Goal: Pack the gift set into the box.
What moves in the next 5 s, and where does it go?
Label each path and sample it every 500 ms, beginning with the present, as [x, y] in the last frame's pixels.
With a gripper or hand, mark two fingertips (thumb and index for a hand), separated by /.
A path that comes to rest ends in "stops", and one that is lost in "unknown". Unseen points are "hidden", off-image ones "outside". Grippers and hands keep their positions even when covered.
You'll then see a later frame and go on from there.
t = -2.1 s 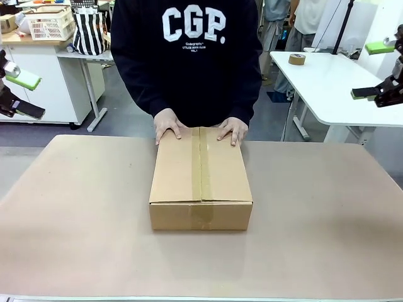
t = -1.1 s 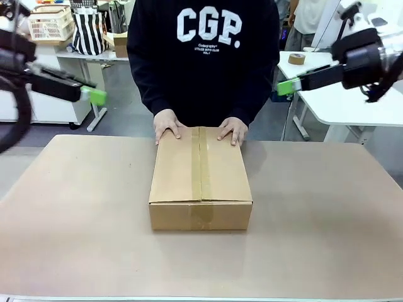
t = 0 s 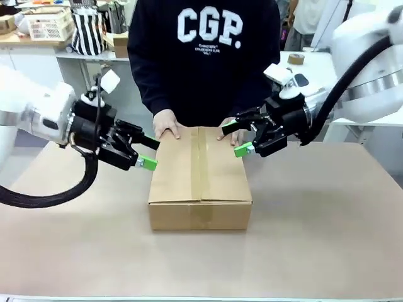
hand on the left: [186, 128]/[178, 138] [187, 128]/[179, 138] [186, 128]/[178, 138] [186, 128]/[178, 138] [186, 128]/[178, 138] [186, 128]/[178, 138] [186, 128]/[178, 138] [191, 123]/[186, 129] outside outside outside
hand on the right: [217, 128]/[219, 139] [218, 128]/[220, 139] [217, 128]/[219, 139] [217, 128]/[219, 140] [217, 128]/[219, 140] [217, 128]/[219, 140] [218, 128]/[219, 140] [219, 127]/[224, 135] [227, 130]/[232, 135] [239, 135]/[241, 140] outside
robot's left gripper: [158, 165]/[161, 144] [176, 180]/[174, 159] [176, 185]/[177, 163] [179, 187]/[182, 166] stops
robot's right gripper: [224, 133]/[236, 151] [221, 156]/[229, 173] [224, 152]/[229, 169] [222, 156]/[225, 173] [219, 160]/[222, 177] stops

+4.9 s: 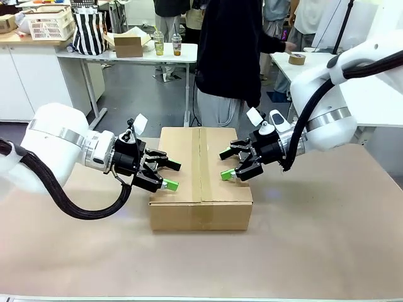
brown packing tape roll: [297, 59] [305, 55] [272, 58] [234, 64] [212, 79] [202, 98] [200, 113] [199, 121] [200, 126] [201, 131] hidden
hand on the left: outside outside outside [232, 46]/[235, 59] [214, 67]/[216, 74] [210, 96]/[209, 103] [211, 156]/[208, 164] [210, 196]/[206, 204] [209, 211]/[204, 219] [208, 226]/[203, 235] [222, 190]/[217, 207]
hand on the right: outside [232, 125]/[237, 129] [234, 85]/[236, 96] [233, 48]/[231, 65] [213, 59]/[217, 73] [201, 76]/[211, 90] [196, 96]/[208, 106] [196, 106]/[206, 114] [196, 112]/[207, 119] [197, 118]/[208, 125] [203, 116]/[209, 126]

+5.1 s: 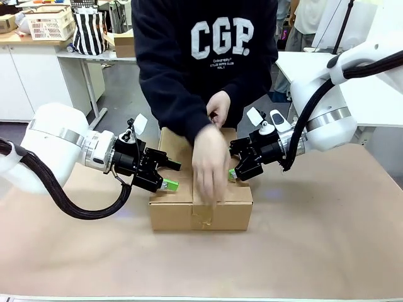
brown packing tape roll: hidden [200, 122] [200, 116] [199, 113] [198, 113] [199, 120] [199, 124] [209, 124] [230, 126] [243, 132] [230, 121]
hand on the left: [225, 182]/[220, 202] [216, 129]/[213, 154] [213, 121]/[212, 146] [210, 124]/[209, 145] [208, 126]/[207, 145] [209, 133]/[208, 148] [205, 132]/[207, 143] [201, 128]/[206, 138] [201, 129]/[207, 139] [204, 118]/[207, 129] [204, 99]/[207, 111]
hand on the right: [205, 115]/[210, 126] [200, 111]/[207, 123] [199, 105]/[207, 118] [195, 102]/[204, 114] [192, 104]/[203, 115] [195, 114]/[206, 122] [195, 120]/[207, 126] [204, 120]/[215, 126] [224, 119]/[236, 127] [235, 125]/[247, 132] [226, 110]/[234, 120]

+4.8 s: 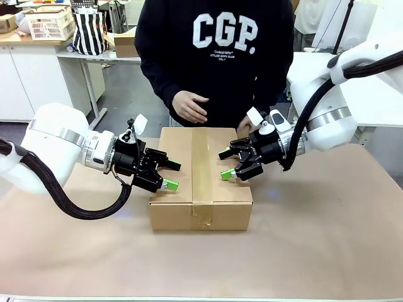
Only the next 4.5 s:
brown packing tape roll: [245, 137] [208, 97] [203, 91] [205, 93] [207, 95] [209, 97] [211, 100] stops
hand on the left: [208, 99]/[207, 114] [198, 99]/[207, 107] [197, 98]/[207, 107] [198, 98]/[208, 108] [199, 97]/[208, 109] [200, 97]/[208, 110] stops
hand on the right: [237, 131]/[248, 137] [209, 79]/[212, 96] [205, 71]/[207, 90] [207, 74]/[209, 92] [209, 77]/[211, 95] [212, 80]/[213, 97] [214, 82]/[216, 100] stops
robot's left gripper: [178, 187]/[181, 167] [178, 187]/[181, 167] [178, 187]/[181, 167] [178, 187]/[181, 167] [172, 168]/[177, 157] [167, 163]/[172, 156] [167, 163]/[172, 156] [153, 147]/[158, 153] [100, 94]/[110, 129] [88, 99]/[98, 137]
robot's right gripper: [218, 158]/[221, 175] [218, 158]/[221, 175] [218, 158]/[221, 175] [218, 158]/[221, 175] [219, 157]/[223, 163] [256, 135]/[257, 116] [277, 126]/[277, 104] [290, 130]/[290, 107] [305, 138]/[309, 107] [314, 135]/[321, 102]

